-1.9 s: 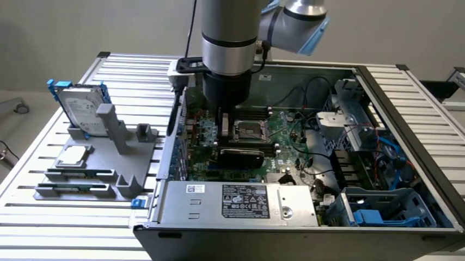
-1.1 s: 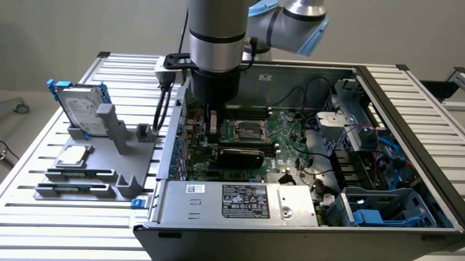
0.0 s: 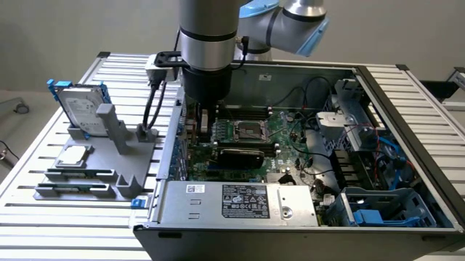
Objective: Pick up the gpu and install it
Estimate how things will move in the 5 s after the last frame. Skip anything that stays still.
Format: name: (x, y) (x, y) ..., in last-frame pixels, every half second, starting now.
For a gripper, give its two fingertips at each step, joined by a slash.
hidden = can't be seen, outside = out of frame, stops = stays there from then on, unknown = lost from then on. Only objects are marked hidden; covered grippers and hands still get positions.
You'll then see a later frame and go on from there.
gripper: (206, 140)/(206, 140) (201, 139)/(201, 139) (196, 138)/(196, 138) (194, 135)/(194, 135) (192, 133)/(192, 134) stops

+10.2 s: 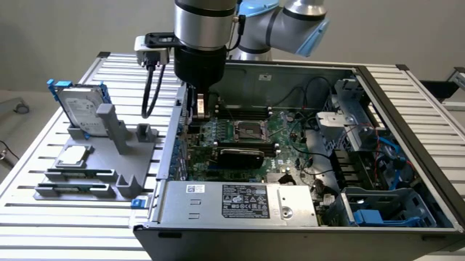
gripper: (194, 131)/(194, 131) (195, 132)/(195, 132) (201, 133)/(201, 133) (208, 133)/(208, 133) (214, 133)/(214, 134) (217, 134)/(217, 134) (217, 131)/(219, 138) (218, 130)/(221, 143) (218, 133)/(220, 145) (219, 135)/(220, 148) (219, 138)/(220, 150)

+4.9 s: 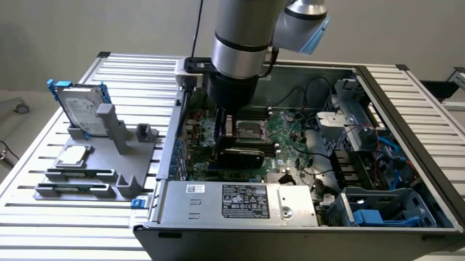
gripper: (219, 137)/(220, 150) (220, 140)/(220, 152) (221, 142)/(221, 154) (223, 145)/(224, 158) (225, 147)/(225, 159) (225, 147)/(225, 160) (225, 147)/(226, 160) stops

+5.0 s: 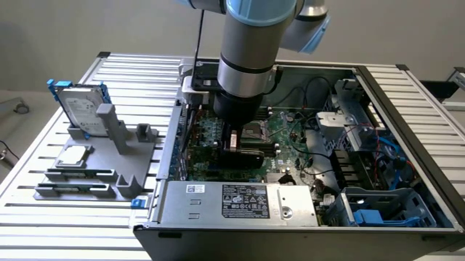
gripper: (226, 151)/(226, 157) (226, 151)/(226, 157) (226, 150)/(226, 157) (225, 150)/(225, 156) (224, 150)/(224, 156) (224, 150)/(224, 156) (224, 150)/(225, 156) (224, 150)/(225, 156) (224, 149)/(224, 157) (224, 145)/(224, 157) (222, 140)/(222, 151)

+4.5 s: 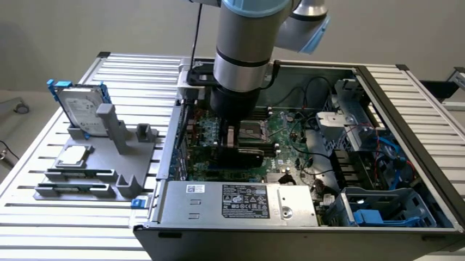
gripper: (224, 145)/(224, 157) (222, 140)/(222, 151) (221, 137)/(221, 148) stops

